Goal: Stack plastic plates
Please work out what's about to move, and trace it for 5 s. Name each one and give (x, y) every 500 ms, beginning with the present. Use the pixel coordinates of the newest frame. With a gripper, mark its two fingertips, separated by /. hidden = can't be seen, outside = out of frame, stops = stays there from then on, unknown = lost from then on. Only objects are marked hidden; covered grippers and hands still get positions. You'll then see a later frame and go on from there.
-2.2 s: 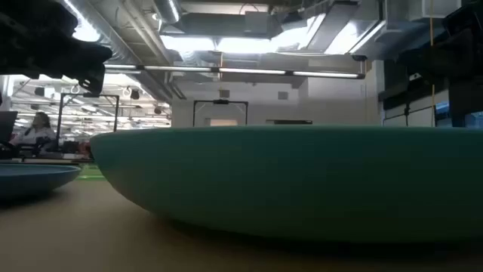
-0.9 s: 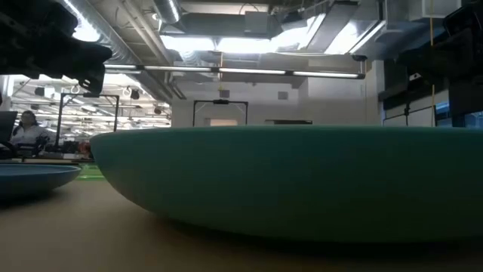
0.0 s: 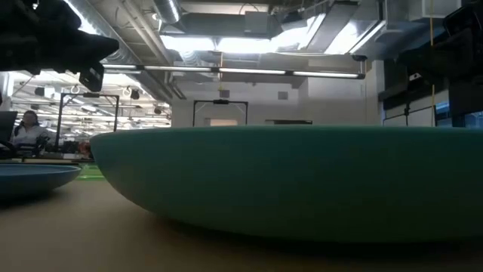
teal plate: (302, 181) (302, 181) (302, 181) (302, 181) (302, 181) (302, 181) (302, 181) (307, 181) (312, 180) (337, 164) (253, 122)
robot's left gripper: (116, 45)/(116, 44) (124, 27)/(124, 26) (153, 25)/(152, 24) (201, 20)/(200, 20) (224, 6)/(222, 2) (209, 93)/(209, 82) (195, 122)/(195, 112) (199, 122)/(201, 113) (200, 122)/(202, 113) (194, 97)/(192, 87) (184, 37)/(185, 29)
robot's right gripper: (403, 56)/(402, 57) (403, 56)/(402, 57) (401, 43)/(401, 43) (391, 47)/(391, 47) (365, 51)/(364, 52) (325, 90)/(325, 90) (328, 133)/(323, 137) (333, 161)/(329, 166) (332, 163)/(328, 169) (308, 157)/(308, 157) (261, 107)/(261, 108)

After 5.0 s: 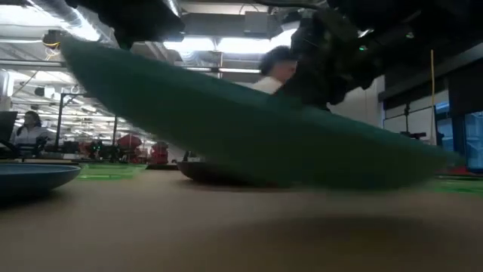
teal plate: (253, 122) (162, 122) (70, 121) (34, 127) (33, 138) (23, 153) stops
robot's left gripper: (184, 37)/(185, 29) outside outside outside outside (206, 14)/(207, 5) outside outside (201, 36)/(201, 30) (209, 93)/(210, 89) (212, 118)/(211, 117)
robot's right gripper: (261, 107)/(261, 108) (159, 91)/(160, 92) (68, 93)/(69, 94) (52, 103)/(65, 116) (117, 70)/(128, 78) (271, 128)/(269, 124) (253, 110)/(255, 107) (274, 94)/(275, 91) (295, 124)/(291, 121) (295, 133)/(289, 129) (282, 150)/(275, 143)

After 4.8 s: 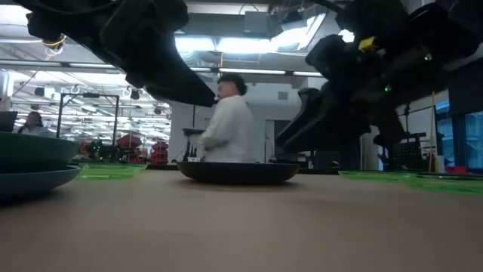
black plate: (239, 172) (239, 172) (239, 172) (210, 144) (126, 62) (19, 110) hidden hidden hidden hidden hidden
robot's left gripper: (213, 103)/(212, 98) (228, 130)/(227, 132) (231, 168)/(230, 172) (223, 145)/(222, 146) outside outside outside (89, 67)/(77, 52) (215, 102)/(218, 102) (244, 137)/(246, 139) (245, 163)/(246, 166)
robot's right gripper: (284, 147)/(277, 141) (300, 133)/(290, 129) (328, 30)/(316, 33) (336, 3)/(324, 9) (336, 2)/(324, 10) (337, 8)/(325, 15) (340, 17)/(328, 24) (345, 47)/(334, 50) (367, 100)/(356, 99) (360, 97)/(350, 96) (333, 69)/(330, 67)

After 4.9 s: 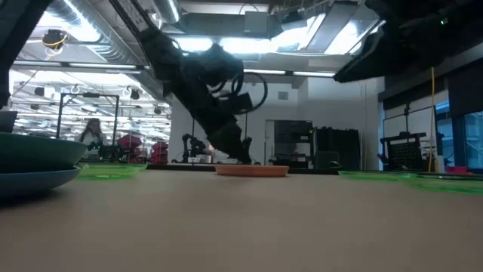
orange plate: (251, 171) (250, 171) (244, 155) (210, 110) (97, 63) hidden hidden hidden hidden hidden hidden
robot's left gripper: (246, 158)/(248, 161) (243, 175)/(243, 177) (249, 155)/(249, 155) (209, 95)/(208, 94) (45, 16)/(42, 15) outside outside (60, 84)/(52, 86) (80, 129)/(81, 137) (95, 158)/(94, 161) (103, 160)/(105, 161)
robot's right gripper: (338, 77)/(334, 75) (321, 56)/(319, 54) (317, 59)/(316, 57) (319, 45)/(314, 47) (319, 20)/(311, 31) (305, 11)/(298, 22) (302, 8)/(295, 20) (307, 31)/(300, 40) (310, 48)/(302, 51) (303, 70)/(297, 70) (303, 71)/(297, 69)

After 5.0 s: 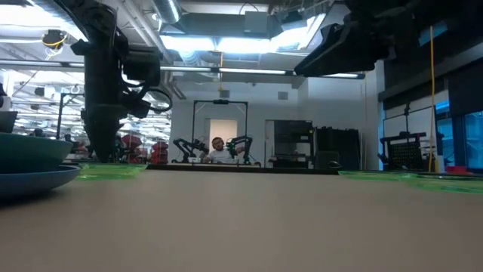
translucent green plate: (98, 172) (98, 172) (98, 172) (101, 172) (117, 168) (124, 121) (64, 35) (8, 57) hidden hidden hidden
robot's left gripper: (103, 160)/(105, 161) (99, 164)/(101, 165) (104, 162)/(106, 165) (100, 173)/(101, 175) (118, 169)/(118, 169) (135, 110)/(135, 110) (95, 38)/(95, 38) outside outside (141, 76)/(144, 76) (132, 132)/(134, 135)
robot's right gripper: (303, 71)/(297, 69) (294, 51)/(288, 49) (292, 47)/(286, 45) (293, 48)/(287, 46) (291, 44)/(285, 42) (291, 44)/(285, 42) (291, 44)/(286, 43) (291, 43)/(286, 43) (289, 39)/(284, 38) (290, 40)/(285, 39) (291, 51)/(287, 48)

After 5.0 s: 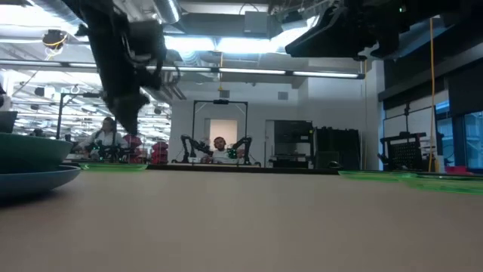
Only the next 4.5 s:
translucent green plate: (113, 167) (113, 167) (114, 166) (125, 154) (111, 139) (69, 96) (22, 82) hidden hidden hidden
robot's left gripper: (132, 132)/(134, 135) (125, 163)/(127, 167) (127, 170)/(127, 170) (136, 147)/(136, 147) (115, 122)/(115, 122) (49, 62)/(48, 62) outside outside outside (140, 13)/(130, 6)
robot's right gripper: (291, 51)/(287, 48) (294, 57)/(289, 54) (294, 57)/(289, 54) (294, 57)/(289, 54) (297, 52)/(290, 51) (298, 37)/(288, 38) outside outside/(305, 0) (319, 58)/(315, 58) (352, 147)/(355, 143)

